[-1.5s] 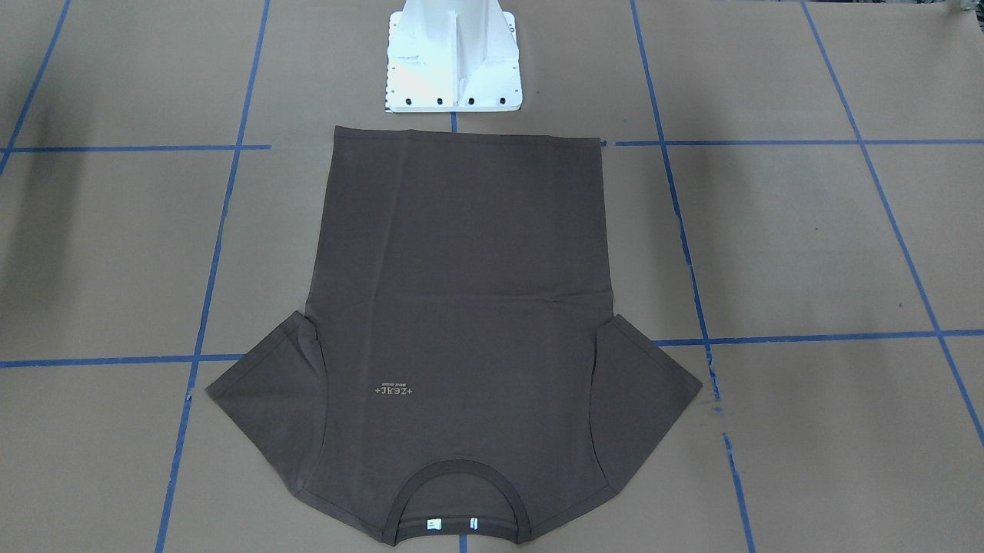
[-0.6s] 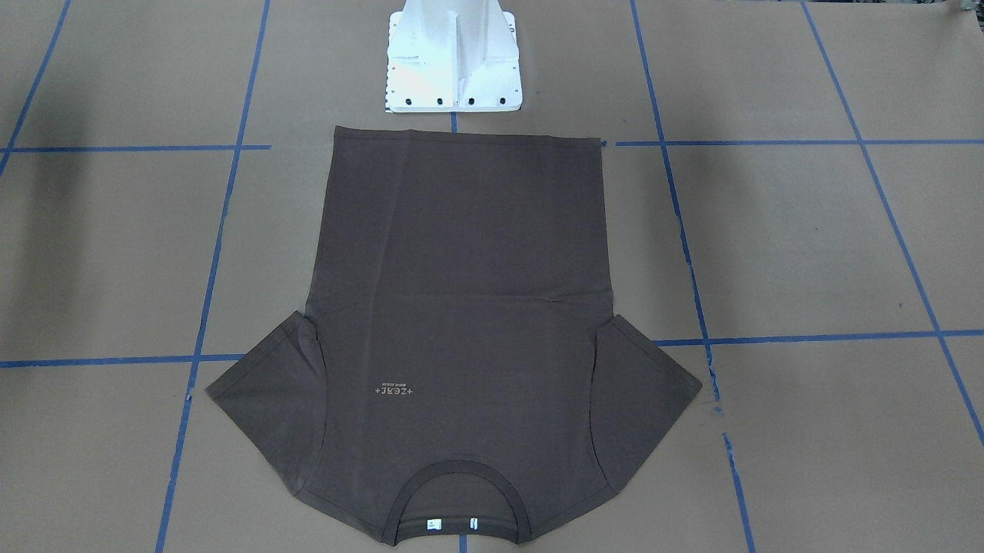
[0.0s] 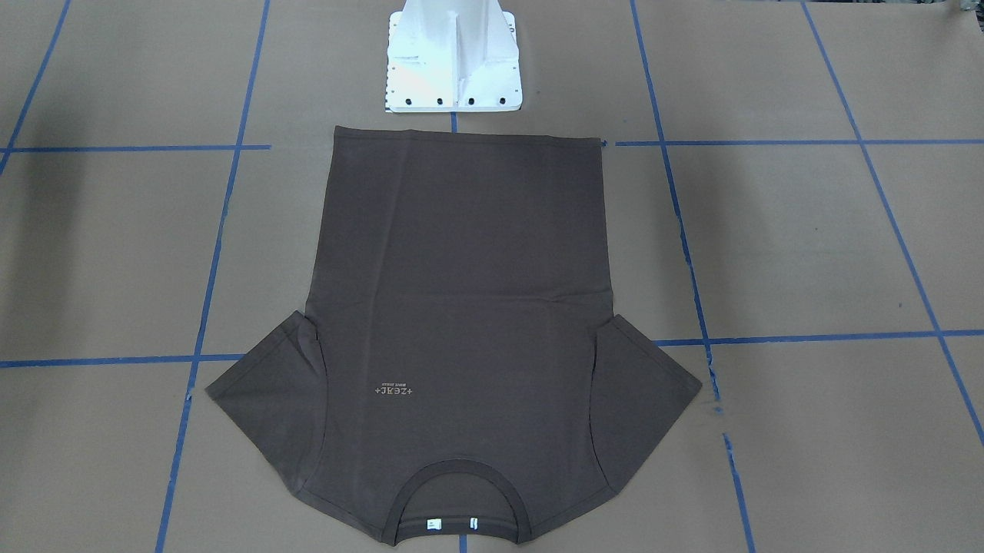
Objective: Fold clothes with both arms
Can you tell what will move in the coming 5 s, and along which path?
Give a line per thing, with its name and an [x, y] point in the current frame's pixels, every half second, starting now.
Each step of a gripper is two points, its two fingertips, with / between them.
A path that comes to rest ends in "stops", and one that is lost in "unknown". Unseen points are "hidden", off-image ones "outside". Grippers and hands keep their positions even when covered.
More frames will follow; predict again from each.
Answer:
robot's right gripper: outside outside [174, 369]/[115, 380] [234, 385]/[189, 391] [239, 385]/[197, 390] [241, 384]/[200, 389] [234, 387]/[211, 390] [226, 390]/[225, 390] [240, 395]/[240, 395] [306, 402]/[306, 402] [352, 390]/[352, 391]

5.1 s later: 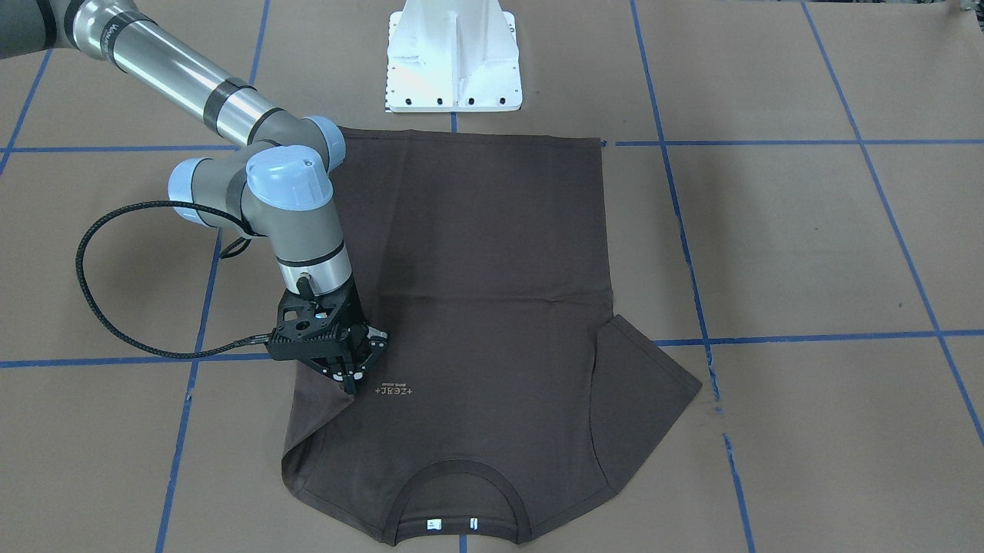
robot's left gripper: outside outside outside outside [960, 318]/[888, 295] [795, 363]/[748, 358] [727, 381]/[695, 380] [715, 389]/[684, 388] [708, 388]/[677, 387] [702, 387]/[676, 386] [691, 386]/[677, 386]
robot's right gripper: [355, 389]/[355, 389] [365, 394]/[364, 394] [379, 401]/[367, 401] [370, 410]/[309, 414] [179, 403]/[102, 422] [38, 383]/outside [25, 379]/outside stops

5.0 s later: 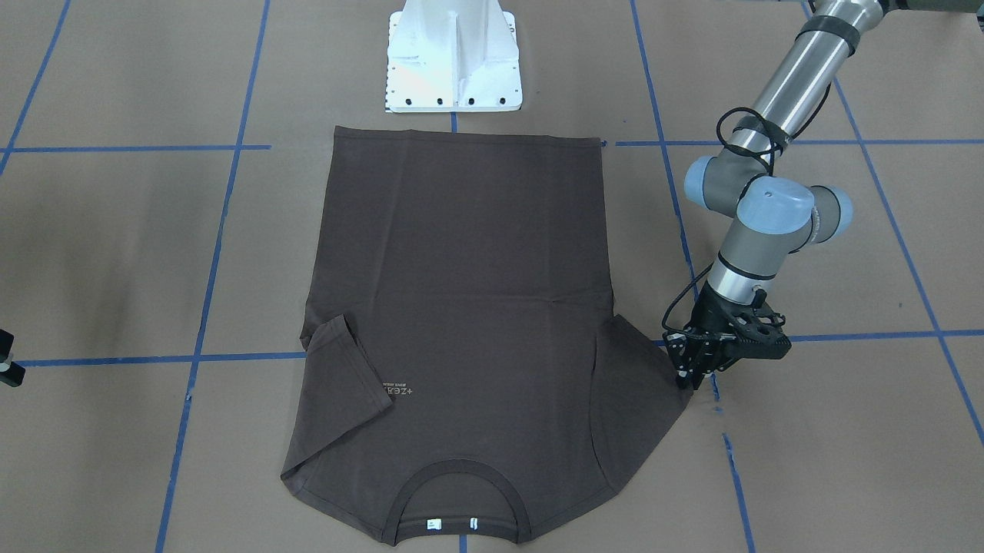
robot's left gripper: [692, 386]/[677, 386] [668, 392]/[667, 392] [597, 381]/[596, 381] [583, 372]/[560, 374] [602, 320]/[542, 314] [600, 247]/[545, 237] [600, 179]/[555, 173] [602, 154]/[578, 155] [607, 141]/[583, 143] [602, 136]/[579, 138] [600, 136]/[577, 137]
robot's right gripper: [22, 379]/outside [21, 378]/outside [22, 378]/outside [23, 376]/outside [116, 327]/[45, 346] [277, 216]/[222, 221] [322, 142]/[281, 141] [336, 121]/[299, 120] stops

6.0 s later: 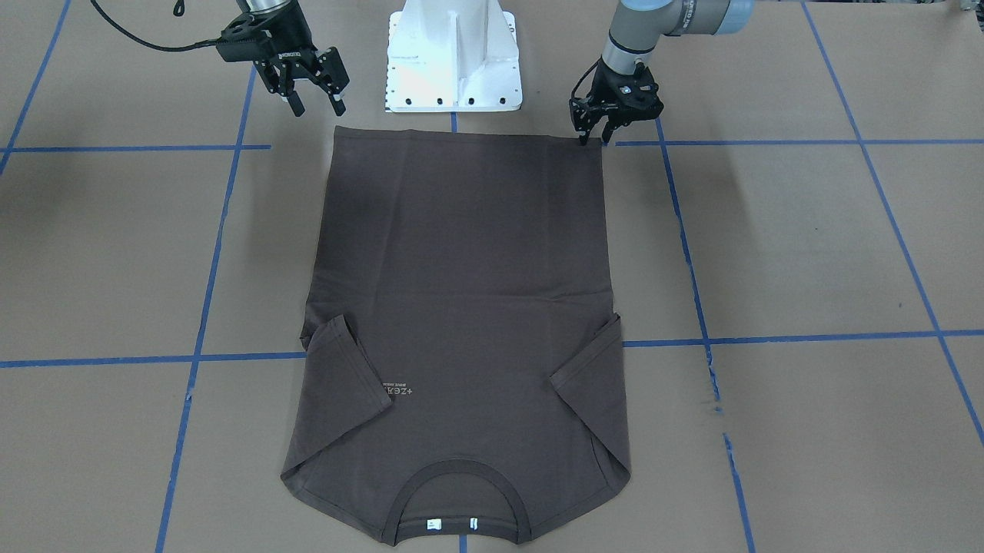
dark brown T-shirt: [460, 335] [460, 335] [460, 335] [460, 335] [460, 335] [460, 335] [460, 335] [460, 335] [459, 311] [458, 273] [458, 242]
robot's left gripper: [604, 142]/[581, 144] [594, 143]/[585, 144] [587, 143]/[587, 143] [581, 142]/[581, 142] [579, 141]/[579, 141] [578, 141]/[578, 141] [578, 140]/[578, 140] [577, 140]/[577, 140] [570, 116]/[569, 116] [567, 18]/[566, 18] [578, 42]/[578, 42]
robot's right gripper: [341, 115]/[303, 116] [341, 115]/[303, 116] [350, 118]/[314, 115] [364, 122]/[336, 114] [359, 133]/[331, 124] [357, 137]/[330, 127] [356, 136]/[332, 127] [342, 136]/[338, 135] [338, 127]/[337, 126] [306, 44]/[304, 43] [301, 51]/[300, 50]

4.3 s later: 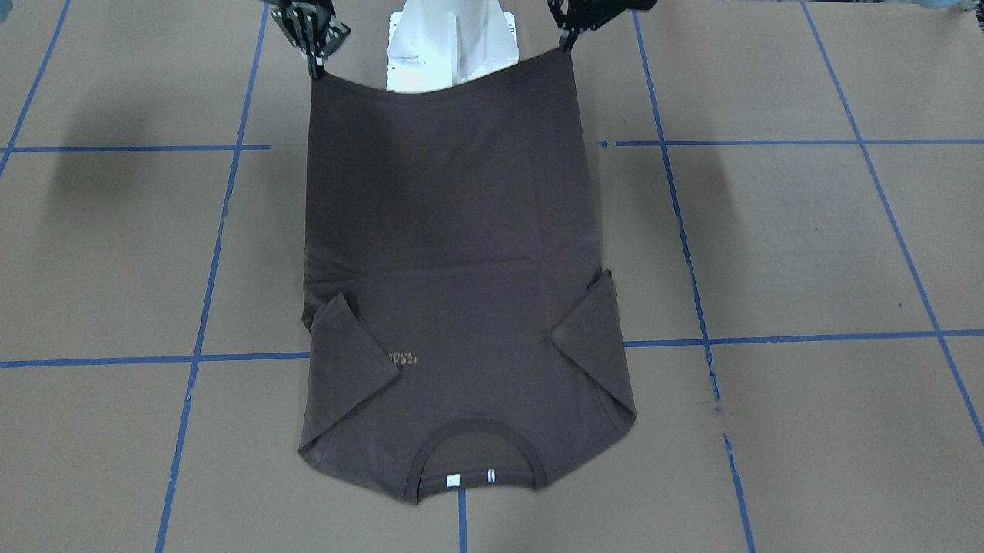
dark brown T-shirt: [458, 286] [458, 255] [460, 250] [464, 293] [467, 309] [468, 311] [470, 314] [470, 315] [470, 316] [471, 317] [478, 320]
robot's left gripper: [564, 55]/[564, 54] [574, 17]/[573, 17] [591, 97]/[590, 97] [624, 199]/[623, 199] [627, 292]/[627, 292] [630, 338]/[629, 338] [631, 342]/[629, 342] [666, 312]/[619, 306] [656, 237]/[608, 232] [605, 212]/[582, 212] [598, 209]/[581, 209]
robot's right gripper: [319, 80]/[318, 79] [299, 34]/[297, 33] [305, 99]/[303, 99] [297, 209]/[296, 209] [316, 306]/[314, 305] [323, 361]/[322, 361] [320, 367]/[318, 366] [322, 355]/[270, 345] [315, 345]/[255, 336] stops

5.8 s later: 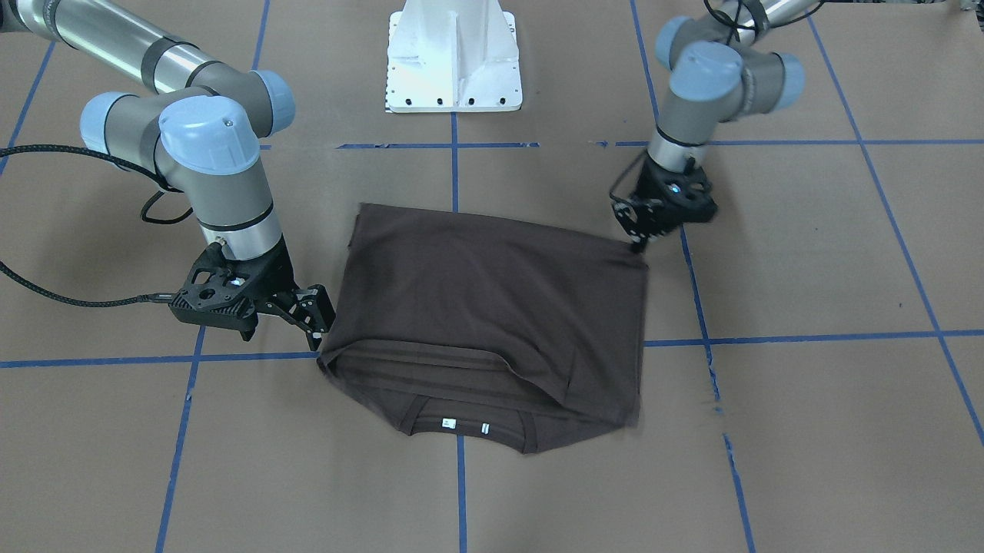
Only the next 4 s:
dark brown T-shirt: [489, 324] [529, 361] [566, 396] stops
robot's left gripper: [640, 255]/[639, 255] [726, 399]/[724, 399] [729, 491]/[725, 491] [785, 486]/[740, 481] [803, 467]/[735, 456] stops
robot's right gripper: [315, 345]/[254, 336] [317, 345]/[256, 336] [324, 343]/[264, 334] [377, 352]/[319, 339] [441, 362]/[385, 348] [449, 364]/[404, 354] [445, 358]/[408, 349] [440, 356]/[414, 350] [427, 353]/[426, 353]

